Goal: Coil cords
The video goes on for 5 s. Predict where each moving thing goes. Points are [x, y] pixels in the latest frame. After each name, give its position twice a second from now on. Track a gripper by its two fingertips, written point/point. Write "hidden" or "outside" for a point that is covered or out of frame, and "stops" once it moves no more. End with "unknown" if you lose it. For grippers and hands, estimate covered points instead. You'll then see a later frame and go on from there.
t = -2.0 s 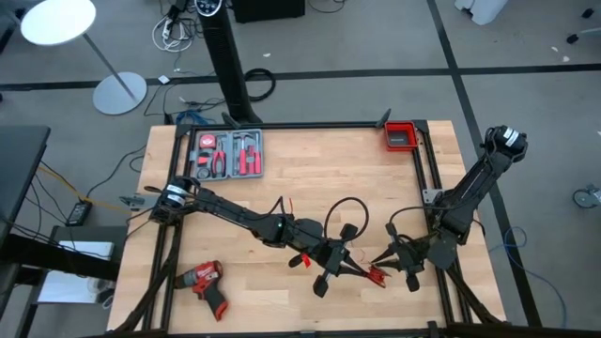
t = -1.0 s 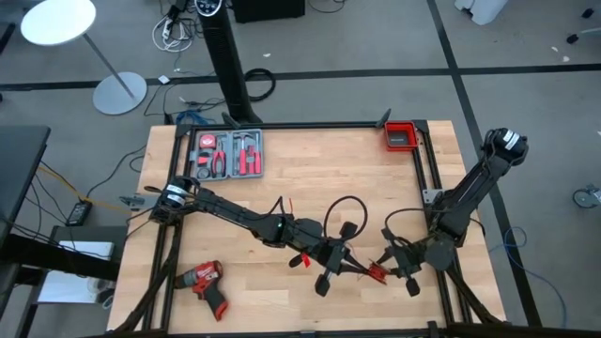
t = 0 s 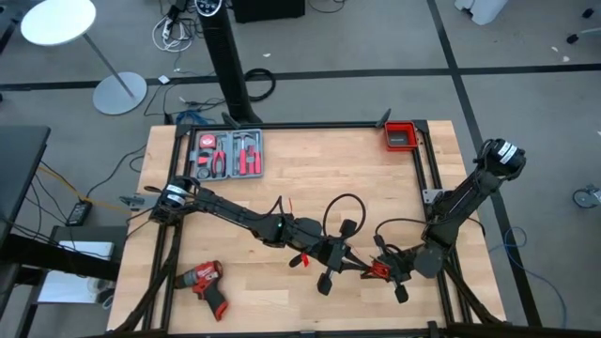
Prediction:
spool of red wire: [379, 269] [373, 286] [371, 286] [365, 275] [358, 264] [358, 262] [361, 267] [362, 270] [353, 265] [351, 262] [351, 267]
robot's left gripper: [369, 270]/[369, 270] [362, 285]/[362, 285] [359, 285]/[359, 285] [352, 274]/[352, 274] [351, 265]/[351, 265] [343, 254]/[343, 254] [348, 261]/[348, 261] [354, 273]/[354, 273] [343, 271]/[343, 271] stops
robot's right gripper: [362, 278]/[362, 277] [355, 265]/[355, 265] [353, 249]/[353, 249] [356, 251]/[356, 251] [356, 254]/[356, 254] [367, 255]/[367, 255] [367, 254]/[366, 251] [366, 255]/[366, 252] [368, 260]/[367, 257] [361, 253]/[360, 250] [359, 259]/[357, 256]

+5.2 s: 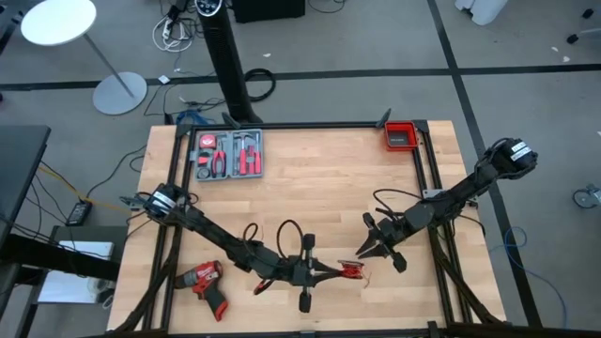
spool of red wire: [351, 269] [350, 266] [349, 260] [348, 261] [349, 271] [349, 280] [344, 282] [341, 284] [340, 283] [340, 275] [342, 265]
robot's left gripper: [342, 274]/[342, 274] [340, 270]/[340, 270] [339, 264]/[339, 264] [339, 262]/[339, 262] [340, 279]/[340, 279] [337, 281]/[337, 281] [332, 282]/[332, 282] [329, 285]/[329, 285] [328, 285]/[328, 285] [328, 278]/[328, 278] [334, 263]/[334, 263]
robot's right gripper: [358, 258]/[357, 255] [367, 268]/[361, 262] [368, 271]/[362, 264] [362, 267]/[358, 262] [358, 265]/[358, 265] [347, 267]/[347, 267] [341, 260]/[341, 260] [339, 260]/[339, 260] [344, 265]/[344, 265] [350, 270]/[350, 270] [353, 269]/[353, 267]

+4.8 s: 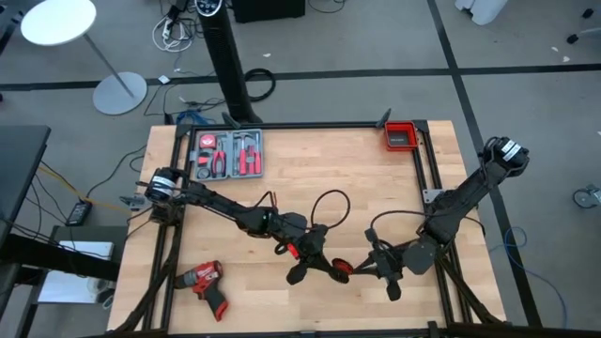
spool of red wire: [341, 270] [345, 257] [345, 265] [341, 260] [337, 255] stops
robot's left gripper: [331, 272]/[331, 272] [335, 263]/[335, 263] [335, 270]/[335, 270] [333, 264]/[333, 264] [328, 262]/[328, 262] stops
robot's right gripper: [353, 273]/[352, 273] [354, 264]/[353, 259] [362, 270]/[361, 265] [370, 256]/[370, 251] [379, 268]/[379, 266] [379, 259]/[380, 254] [376, 260]/[378, 250] [369, 254]/[370, 246] [364, 251]/[365, 243] [361, 250]/[361, 244] [360, 250]/[360, 250]

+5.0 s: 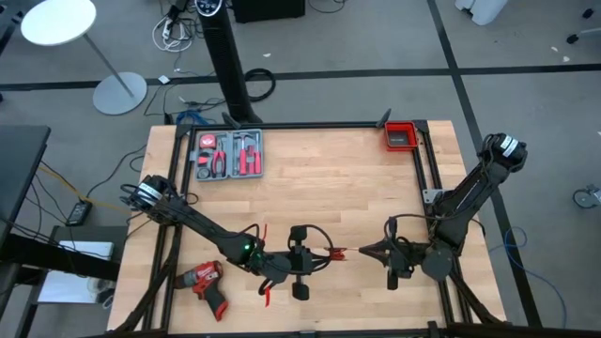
spool of red wire: [336, 253] [346, 266] [351, 269] [349, 271] [346, 264] [345, 258] [344, 254] stops
robot's left gripper: [328, 259]/[328, 259] [336, 268]/[336, 268] [341, 272]/[341, 272] [341, 273]/[341, 273] [336, 265]/[336, 265] [335, 264]/[335, 264] [336, 257]/[336, 257] [339, 258]/[339, 258] stops
robot's right gripper: [360, 250]/[360, 250] [356, 254]/[356, 254] [345, 258]/[344, 255] [364, 254]/[364, 251] [382, 256]/[382, 252] [361, 254]/[360, 249] [337, 256]/[335, 250] [326, 262]/[324, 256] [326, 259]/[324, 253] [325, 256]/[323, 250] [325, 252]/[325, 252]

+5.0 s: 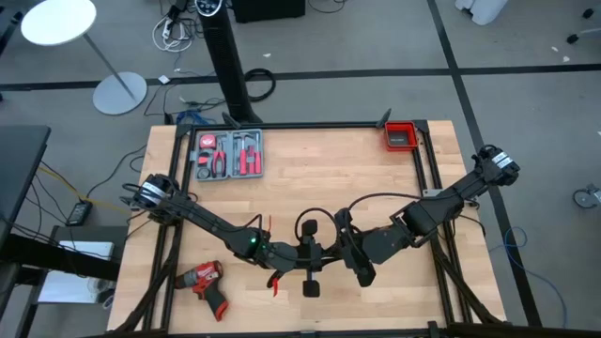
robot's right gripper: [325, 252]/[325, 252] [338, 244]/[338, 244] [360, 251]/[360, 251] [361, 254]/[361, 254] [357, 254]/[356, 253] [339, 251]/[336, 242] [330, 248]/[327, 239] [322, 252]/[318, 243] [320, 249]/[320, 249] [325, 260]/[325, 260] [346, 258]/[346, 258]

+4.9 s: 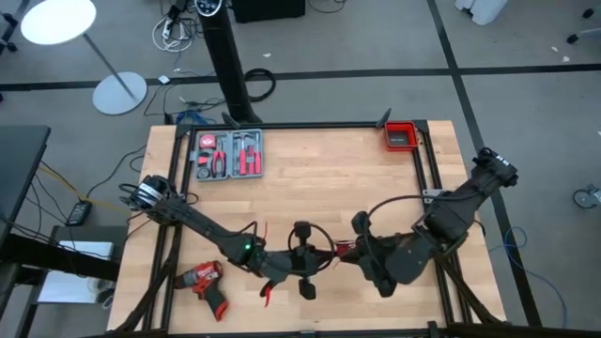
robot's right gripper: [340, 258]/[340, 258] [370, 257]/[370, 257] [370, 250]/[370, 250] [356, 259]/[356, 258] [351, 259]/[350, 252] [366, 277]/[364, 269] [382, 285]/[381, 276] [360, 263]/[359, 255] [355, 257]/[354, 249] [349, 256]/[348, 252] [349, 251]/[349, 251]

